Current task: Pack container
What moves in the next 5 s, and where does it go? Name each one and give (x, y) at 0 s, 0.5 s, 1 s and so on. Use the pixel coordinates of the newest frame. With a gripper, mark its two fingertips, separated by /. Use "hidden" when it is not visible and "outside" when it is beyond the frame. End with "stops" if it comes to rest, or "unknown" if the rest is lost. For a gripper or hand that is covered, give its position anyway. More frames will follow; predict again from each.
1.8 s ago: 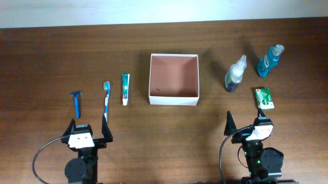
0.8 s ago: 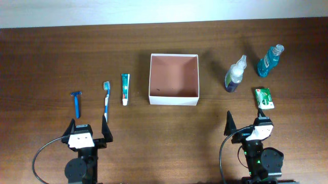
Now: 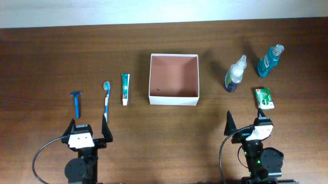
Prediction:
robot's right gripper: (229, 112)/(255, 110) (229, 112)/(255, 110) (229, 112)/(255, 110) (228, 112)/(254, 110) (230, 108)/(258, 102) (243, 93)/(276, 89) (249, 63)/(284, 60) (238, 50)/(270, 46) (236, 50)/(267, 46) (231, 46)/(260, 47) (236, 45)/(263, 54)

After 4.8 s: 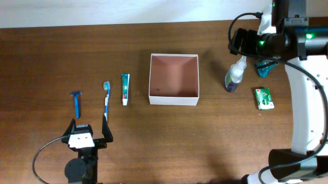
robot's right gripper: (229, 46)/(256, 53) (239, 46)/(266, 57) (235, 50)/(260, 62) (226, 58)/(250, 67) (225, 62)/(249, 69) (231, 61)/(255, 68) (231, 61)/(252, 67) (231, 64)/(249, 69) (233, 67)/(247, 71) (235, 62)/(248, 65) (233, 61)/(249, 66)

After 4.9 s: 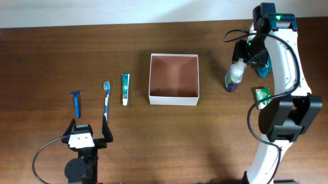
robot's right gripper: (233, 62)/(249, 66) (234, 61)/(249, 66) (233, 62)/(249, 67) (232, 64)/(248, 68) (232, 65)/(247, 70) (233, 67)/(245, 70) (235, 68)/(243, 70) (237, 61)/(245, 64) (236, 64)/(245, 67) stops

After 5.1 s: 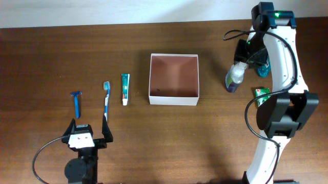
clear pump bottle with purple liquid: (235, 76) (235, 76) (235, 76) (235, 76) (235, 77) (236, 77) (234, 65) (207, 54) (192, 61) (193, 64) (192, 65)
robot's right gripper: (235, 63)/(246, 67) (234, 64)/(245, 67) (234, 65)/(245, 68) (235, 67)/(243, 69) (236, 68)/(242, 70) (237, 69)/(242, 71) (236, 57)/(240, 58) (210, 47)/(214, 49) (193, 53)/(198, 55) (192, 55)/(197, 57) (191, 56)/(195, 58)

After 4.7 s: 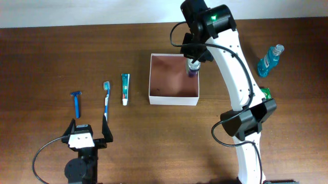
clear pump bottle with purple liquid: (193, 65) (192, 66) (190, 67) (191, 70) (193, 72) (193, 71) (193, 70) stops
robot's right gripper: (192, 56)/(196, 58) (190, 60)/(194, 62) (188, 59)/(192, 60) (189, 59)/(196, 61) (191, 59)/(198, 61) (190, 57)/(197, 59) (189, 56)/(198, 58) (189, 48)/(204, 53) (240, 26)/(263, 32) (261, 51)/(287, 56) (268, 47)/(294, 53)

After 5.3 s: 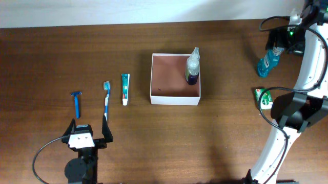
teal mouthwash bottle: (269, 61) (269, 61) (269, 61) (269, 61) (269, 62) (269, 61) (269, 60) (269, 59) (258, 45) (239, 39) (218, 65)
robot's right gripper: (266, 48)/(292, 53) (263, 51)/(288, 56) (263, 48)/(288, 53) (260, 55)/(283, 60) (264, 54)/(280, 58) (267, 55)/(277, 57) (269, 55)/(274, 56) (269, 52)/(274, 53) (262, 38)/(268, 39) (239, 30)/(245, 31) (213, 67)/(220, 68)

